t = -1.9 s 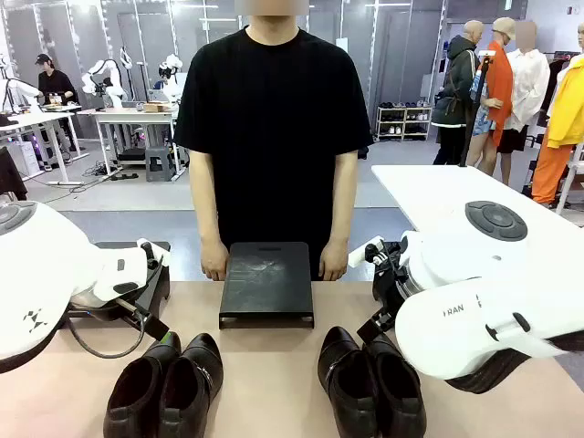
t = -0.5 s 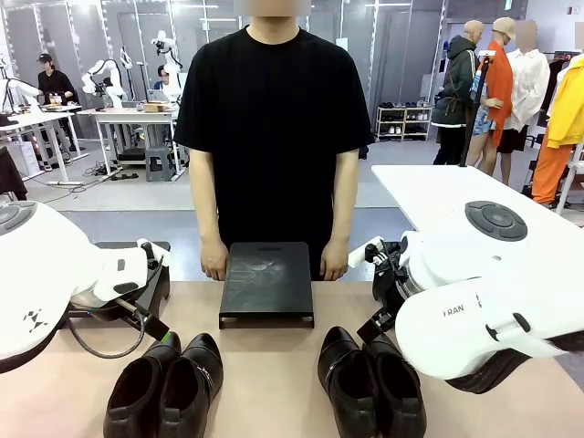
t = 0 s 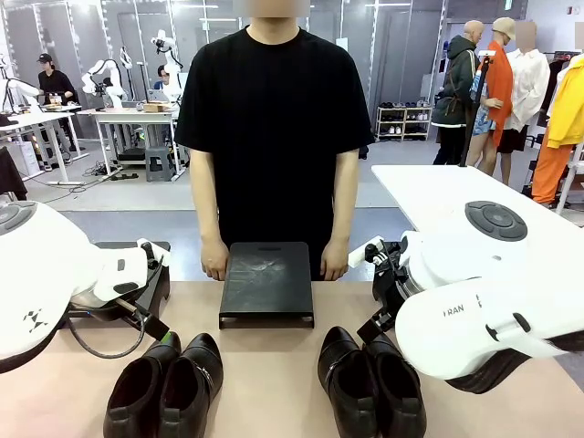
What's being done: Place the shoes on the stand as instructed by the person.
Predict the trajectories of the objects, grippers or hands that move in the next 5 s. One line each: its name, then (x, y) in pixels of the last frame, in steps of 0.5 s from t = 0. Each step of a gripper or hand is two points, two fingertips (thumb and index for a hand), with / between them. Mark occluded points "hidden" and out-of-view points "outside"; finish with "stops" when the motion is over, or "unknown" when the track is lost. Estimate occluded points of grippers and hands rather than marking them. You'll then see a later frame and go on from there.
hand on the left: (227, 273)/(222, 279) (228, 273)/(223, 279) (229, 273)/(224, 279) (232, 272)/(225, 279) (240, 269)/(234, 277) (244, 269)/(238, 277) (230, 273)/(224, 280) (218, 276)/(211, 285) (207, 276)/(200, 285) (208, 275)/(202, 284) (219, 274)/(212, 282)
hand on the right: (321, 275)/(328, 280) (322, 275)/(328, 280) (323, 274)/(329, 280) (327, 273)/(332, 280) (337, 271)/(341, 278) (341, 261)/(343, 271) (346, 212)/(350, 221) (369, 149)/(384, 156) (354, 194)/(376, 208) (350, 211)/(375, 227) (355, 208)/(380, 225)
robot's left gripper: (164, 337)/(135, 317) (161, 314)/(132, 299) (97, 251)/(83, 264) outside outside outside stops
robot's right gripper: (394, 314)/(364, 337) (400, 293)/(366, 309) (414, 255)/(385, 246) (518, 264)/(510, 233) outside outside outside outside outside outside outside

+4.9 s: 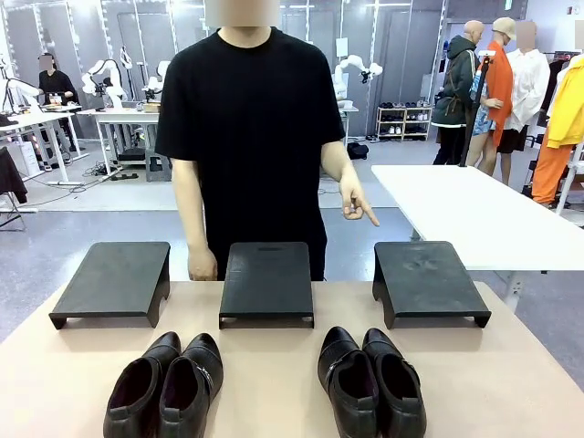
pair of black dress shoes: (373, 386) (373, 386) (373, 386) (373, 386) (373, 386) (373, 386) (373, 386) (373, 386) (373, 386) (374, 385) (382, 369)
hand on the left: (216, 275)/(210, 283) (229, 270)/(222, 277) (233, 268)/(227, 274) stops
robot's right gripper: outside (529, 296)/(489, 265) (489, 321)/(442, 297) (460, 361)/(408, 339) (432, 363)/(380, 345) (422, 369)/(370, 358) (408, 382)/(356, 375) (401, 392)/(353, 388) (393, 392)/(362, 390) (379, 392)/(373, 391) (387, 368)/(382, 367)

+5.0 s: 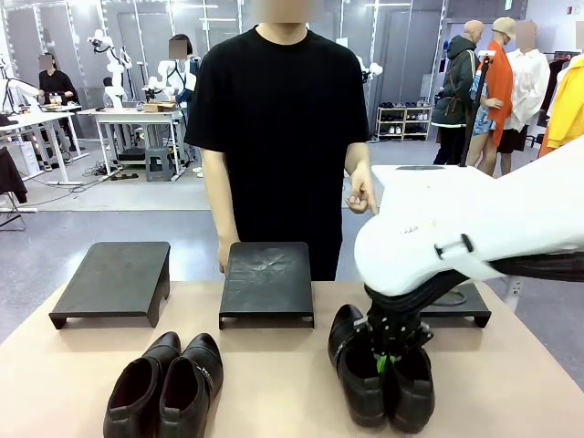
pair of black dress shoes: (382, 369) (419, 304) (442, 258) (460, 223) (454, 227) (448, 231) (443, 236) (439, 243) (435, 250) (433, 256) (430, 258)
hand on the right: (359, 201)/(380, 221) (355, 199)/(375, 221) (353, 195)/(375, 216) (352, 191)/(374, 212) (349, 189)/(372, 209) (347, 187)/(369, 207) (345, 185)/(367, 204) (345, 185)/(369, 204) (346, 185)/(370, 203) (348, 187)/(372, 204) (350, 189)/(375, 206)
robot's right gripper: (387, 368)/(382, 367) (424, 308)/(420, 308) (473, 248)/(469, 248) (465, 226)/(461, 226) (453, 234)/(450, 234) (453, 239)/(450, 239) (453, 242)/(450, 241) (451, 253)/(447, 252) (442, 257)/(439, 257) (441, 263)/(438, 263) (437, 265)/(434, 265)

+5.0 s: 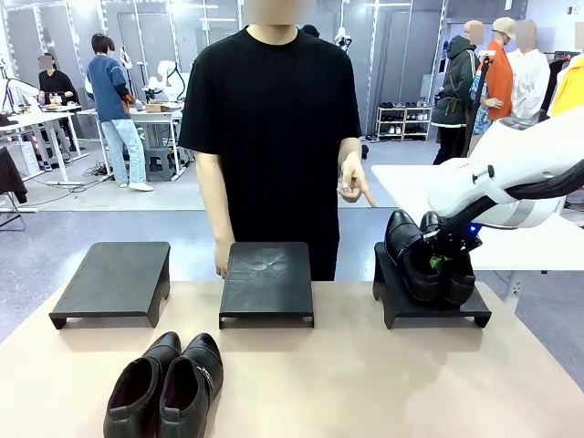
hand on the left: (232, 271)/(225, 278) (234, 269)/(227, 276) (234, 268)/(228, 276) (235, 268)/(228, 276) (236, 268)/(229, 276) (240, 267)/(232, 275) (245, 266)/(238, 274) (255, 261)/(247, 269) (254, 256)/(247, 265) (235, 253)/(229, 264) (197, 230)/(187, 239)
hand on the right: (350, 189)/(375, 206) (353, 190)/(378, 208) (351, 199)/(371, 216) (347, 225)/(361, 238) (342, 254)/(350, 262) (342, 266)/(347, 272) (344, 266)/(349, 272) (353, 266)/(358, 273) (351, 268)/(356, 275) (331, 272)/(336, 279) (318, 274)/(322, 281)
robot's right gripper: (437, 265)/(434, 265) (441, 265)/(428, 265) (451, 259)/(419, 258) (455, 258)/(418, 256) (455, 258)/(418, 256) (455, 258)/(418, 256) (439, 223)/(401, 219) (502, 250)/(472, 223) outside outside outside

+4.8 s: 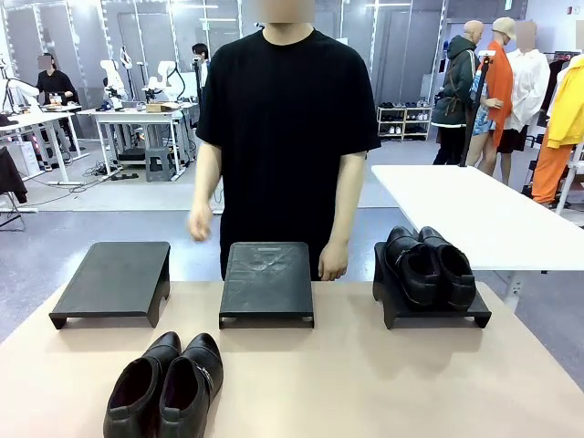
hand on the left: (208, 234)/(201, 241) (179, 224)/(167, 237) (155, 217)/(139, 234) (152, 218)/(136, 234) (151, 216)/(135, 231) (153, 211)/(137, 225) (162, 209)/(144, 225) stops
hand on the right: (320, 275)/(325, 281) (314, 274)/(318, 281) (307, 273)/(311, 279) (300, 268)/(305, 275) (299, 268)/(305, 275) (308, 273)/(313, 280) (328, 273)/(332, 280) stops
robot's left gripper: outside outside outside outside outside outside (32, 280)/(4, 306) (97, 320)/(57, 338) (142, 363)/(96, 376) (160, 385)/(112, 391) (169, 387)/(122, 392)

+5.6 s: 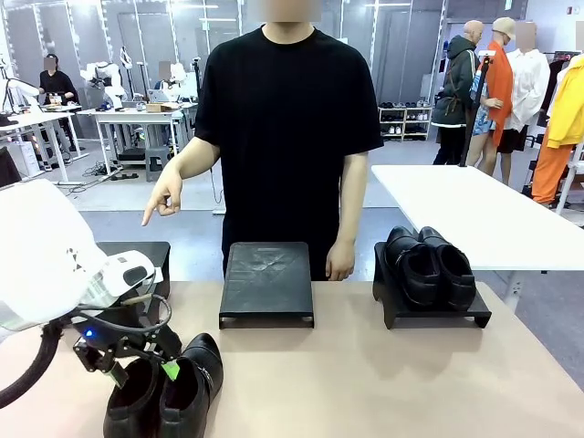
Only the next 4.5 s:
pair of black dress shoes: (163, 391) (163, 391) (163, 391) (164, 391) (165, 387) (167, 375) (164, 365) (161, 355) (138, 318) (109, 268)
robot's left gripper: (175, 374)/(128, 378) (183, 385)/(134, 386) (175, 397)/(154, 398) (173, 406)/(152, 407) (163, 405)/(158, 405) (170, 373)/(165, 374) (165, 361)/(159, 361) (163, 365)/(158, 366) (138, 324)/(133, 324) (104, 275)/(99, 275)

